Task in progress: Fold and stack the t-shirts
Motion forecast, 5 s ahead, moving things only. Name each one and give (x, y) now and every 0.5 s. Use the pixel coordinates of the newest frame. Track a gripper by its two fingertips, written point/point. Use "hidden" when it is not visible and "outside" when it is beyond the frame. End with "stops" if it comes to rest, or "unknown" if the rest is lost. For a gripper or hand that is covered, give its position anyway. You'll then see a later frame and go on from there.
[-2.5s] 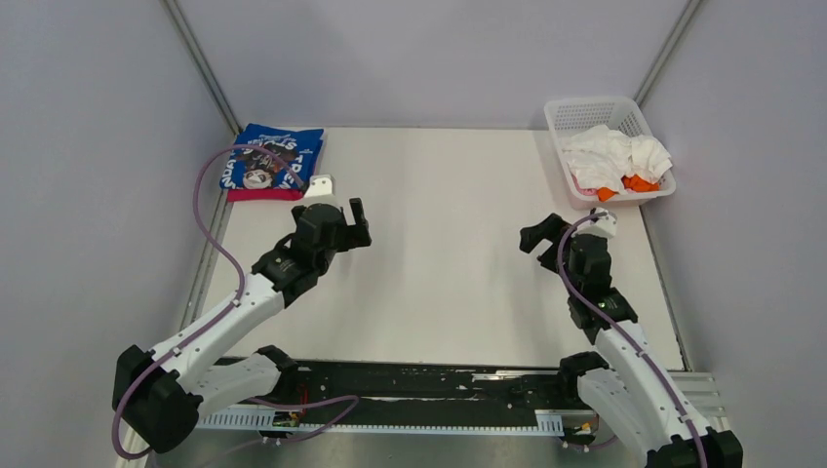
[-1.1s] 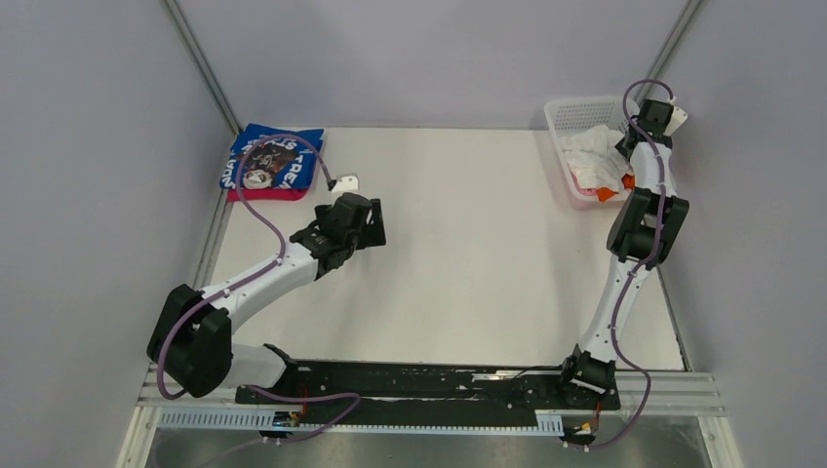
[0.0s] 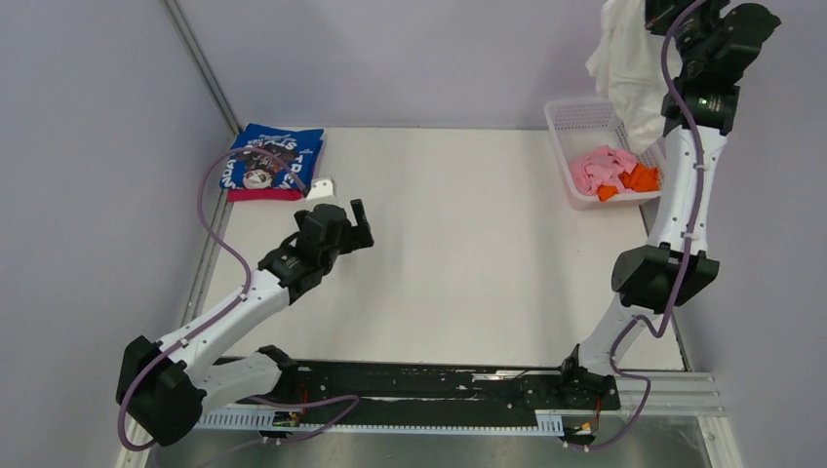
white printed t-shirt: (633, 65) (405, 126) (446, 256) (447, 259) (450, 258) (453, 257) (443, 255) (414, 212) (420, 208) (433, 232) (442, 245)
robot's left gripper: (332, 232)/(367, 225) (313, 247)/(349, 236) (299, 265)/(335, 251) (380, 300)/(409, 303) (414, 302)/(422, 303) (411, 289)/(411, 289) (388, 278)/(388, 278) (330, 190)/(330, 190) (247, 153)/(247, 153) (280, 103)/(280, 103) (313, 180)/(345, 179)
robot's right gripper: outside (481, 60)/(482, 59) (513, 219)/(549, 226) (514, 203)/(548, 217) (495, 205)/(524, 216) (476, 197)/(500, 207) (480, 202)/(481, 202) (516, 136)/(517, 136) (588, 128)/(589, 127) (604, 104)/(605, 103) (499, 157)/(529, 165)

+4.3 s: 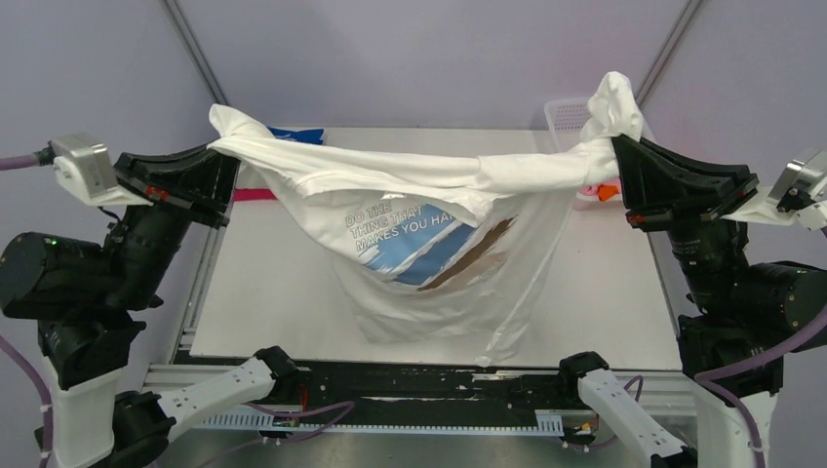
white printed t-shirt: (426, 230) (442, 235) (442, 261) (444, 260) (449, 259) (465, 245) (463, 239) stops
robot's left gripper: (250, 131)/(250, 131) (313, 141)/(325, 139) (321, 172)/(355, 167) (359, 204)/(390, 199) (367, 236)/(397, 230) (405, 260)/(436, 260) (310, 269)/(341, 253) (311, 273)/(334, 259) (318, 253)/(330, 246) (328, 247)/(328, 247) (325, 290)/(325, 290)
robot's right gripper: (618, 128)/(619, 128) (539, 119)/(541, 120) (495, 155)/(527, 166) (486, 239)/(515, 255) (481, 215)/(508, 234) (493, 164)/(521, 178) (519, 193)/(550, 211) (518, 237)/(548, 258) (522, 240)/(552, 261) (526, 253)/(557, 274) (512, 294)/(544, 316)

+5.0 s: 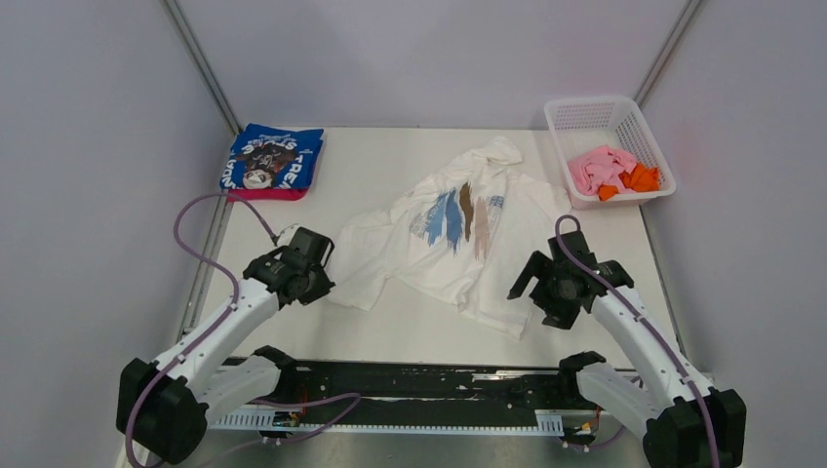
white printed t-shirt: (461, 238) (461, 237) (459, 234) (447, 199) (420, 198) (401, 250) (429, 257) (435, 262) stops
robot's left gripper: (324, 291)/(324, 291) (324, 290)/(324, 290) (321, 282)/(321, 282) (302, 173)/(302, 173) (206, 87)/(206, 87) (80, 74)/(80, 74) (274, 62)/(274, 62) (326, 145)/(357, 145) (331, 144)/(364, 136) (362, 175)/(389, 164) (373, 168)/(398, 155)
robot's right gripper: (510, 297)/(543, 320) (510, 329)/(530, 346) (517, 325)/(518, 326) (565, 208)/(566, 208) (637, 161)/(638, 161) (681, 180)/(682, 180) (598, 154)/(599, 154) (530, 173)/(559, 192) (516, 185)/(546, 203) (501, 210)/(532, 224) (500, 219)/(532, 232)

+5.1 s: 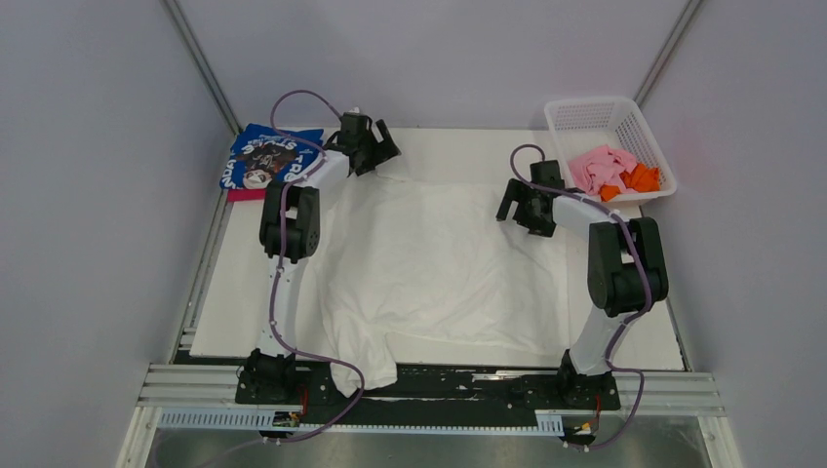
robot's left gripper: (376, 166)/(400, 153) (390, 157)/(410, 140) (412, 137)/(433, 122) (424, 146)/(445, 132) (401, 118)/(429, 107) (389, 160)/(415, 148) (401, 162)/(425, 148) (433, 145)/(455, 132) (424, 135)/(451, 128) (403, 148)/(431, 143) (371, 169)/(397, 161)
robot's right gripper: (500, 219)/(531, 231) (499, 216)/(531, 227) (499, 215)/(531, 227) (499, 215)/(531, 226) (500, 216)/(531, 228) (501, 217)/(533, 228) (501, 217)/(533, 228) (501, 216)/(533, 228) (504, 217)/(536, 228) (518, 209)/(551, 224) (517, 210)/(549, 225)

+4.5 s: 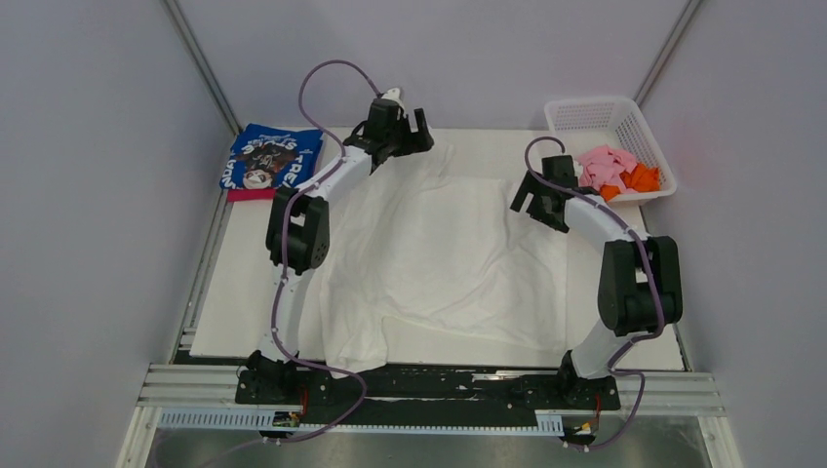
white printed t-shirt: (435, 256) (425, 251) (415, 246) (413, 246) (413, 246) (416, 234) (419, 222) stops
robot's left gripper: (403, 147)/(431, 142) (372, 170)/(398, 161) (323, 176)/(350, 164) (328, 171)/(356, 160) (345, 194)/(376, 188) (350, 186)/(379, 179) (357, 173)/(386, 166) (331, 223)/(362, 211) (334, 280)/(362, 264) (330, 280)/(358, 262) (323, 284)/(352, 267)
robot's right gripper: (518, 209)/(551, 224) (517, 210)/(549, 225) (505, 188)/(534, 201) (500, 178)/(530, 190) (487, 200)/(519, 209) (504, 189)/(534, 202) (504, 175)/(535, 186) (405, 240)/(433, 228) (373, 303)/(385, 289) (380, 304)/(390, 291) (416, 307)/(421, 303)

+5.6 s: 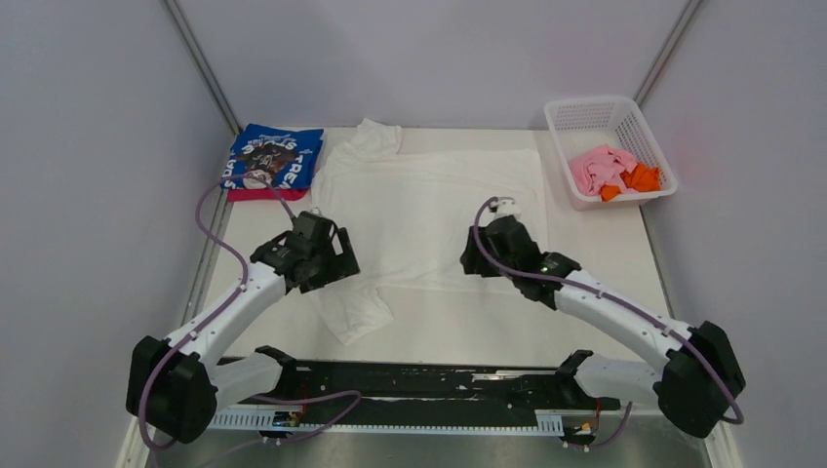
white printed t-shirt: (419, 222) (419, 222) (419, 222) (419, 222) (419, 222) (419, 221) (420, 215) (421, 206) (423, 197) stops
robot's left gripper: (323, 284)/(357, 271) (320, 344)/(344, 334) (339, 344)/(349, 339) (333, 343)/(333, 343) (334, 341)/(334, 341) (347, 325)/(347, 325) (373, 256)/(373, 256) (357, 202)/(357, 202) (351, 166)/(351, 166) (347, 149)/(347, 149) (335, 151)/(361, 142)
robot's right gripper: (463, 260)/(481, 259) (524, 253)/(552, 273) (521, 261)/(550, 281) (534, 272)/(557, 293) (537, 289)/(551, 304) (543, 290)/(546, 293) (540, 269)/(541, 270) (546, 237)/(547, 238) (541, 218)/(542, 219) (545, 205)/(546, 206) (533, 187)/(556, 205)

